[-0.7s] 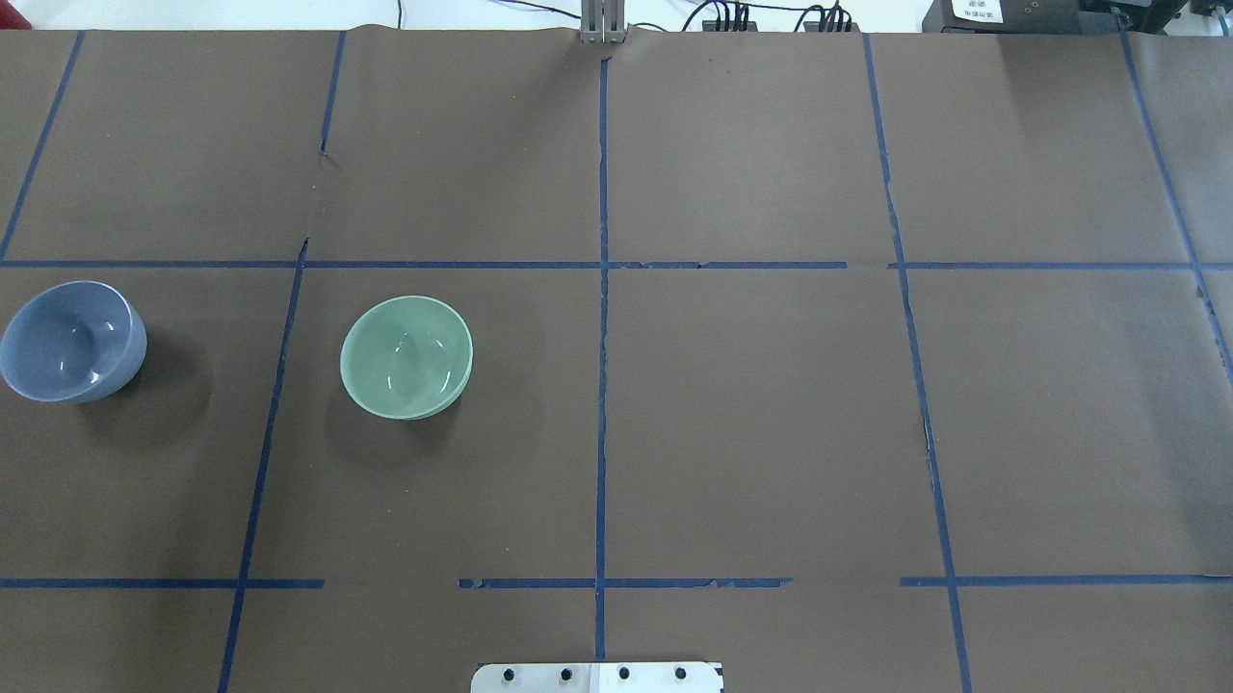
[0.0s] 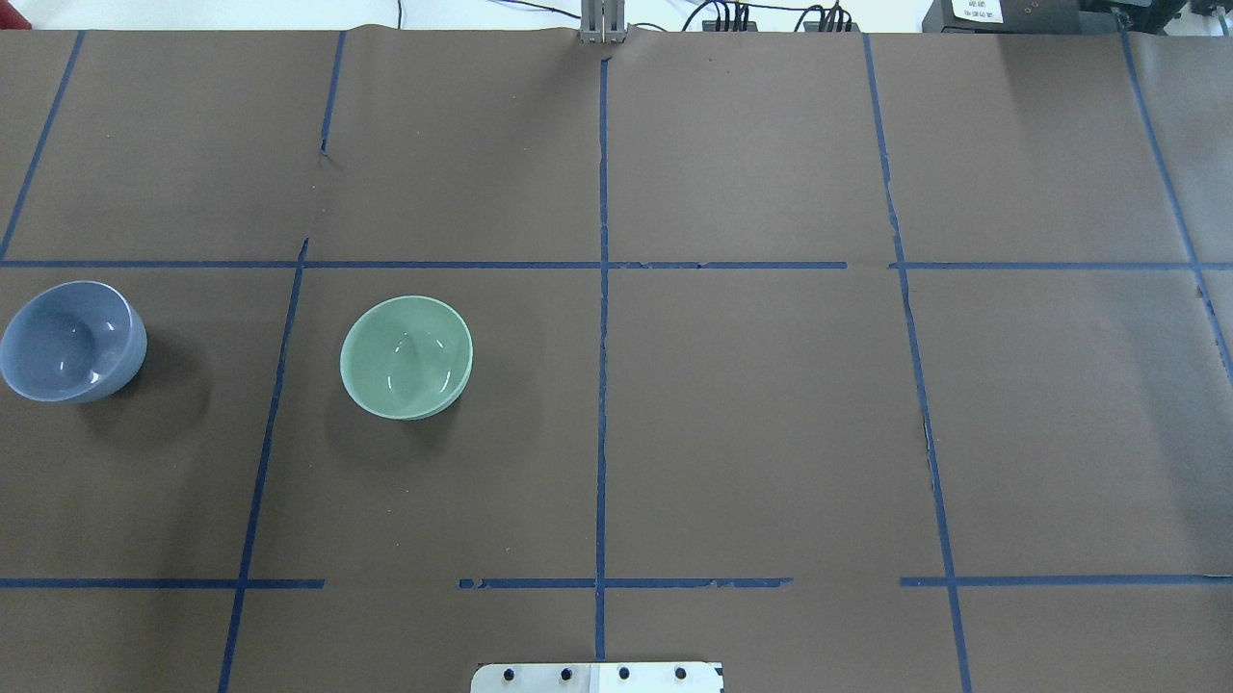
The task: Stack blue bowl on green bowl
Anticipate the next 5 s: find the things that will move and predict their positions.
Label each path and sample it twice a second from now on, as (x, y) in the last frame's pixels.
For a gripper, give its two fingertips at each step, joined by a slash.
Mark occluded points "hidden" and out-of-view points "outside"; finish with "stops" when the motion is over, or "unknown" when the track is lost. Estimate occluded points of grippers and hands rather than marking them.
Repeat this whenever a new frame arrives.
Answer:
blue bowl: (73, 341) (73, 341) (73, 341) (73, 341) (76, 347) (83, 354) (127, 321) (234, 293) (364, 322) (405, 330) (405, 347)
black robot gripper: outside outside outside (19, 349)/(0, 374) (21, 354)/(5, 361) (27, 356)/(15, 360) (66, 330)/(55, 334) (170, 315)/(160, 320) (306, 348)/(298, 354) (349, 357)/(342, 363) (355, 369)/(340, 380)

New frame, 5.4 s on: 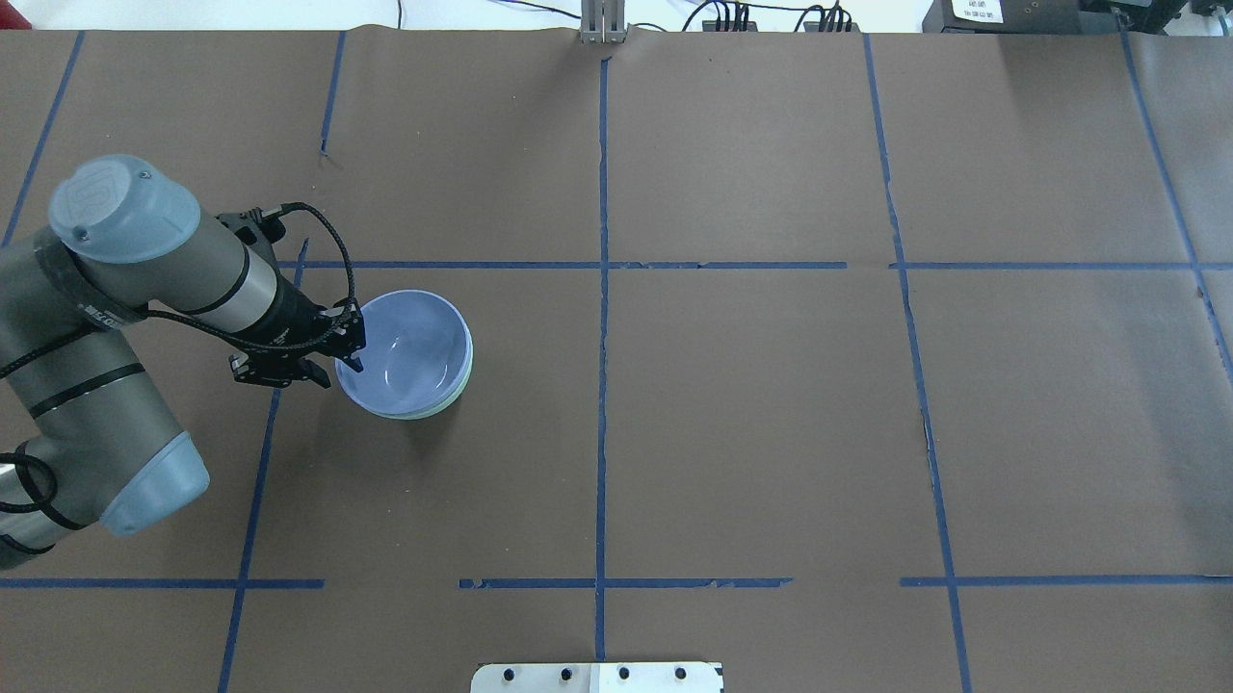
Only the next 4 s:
black robot gripper: (360, 368)/(327, 385) (366, 343)/(290, 380) (168, 295)/(81, 312) outside outside outside outside outside outside

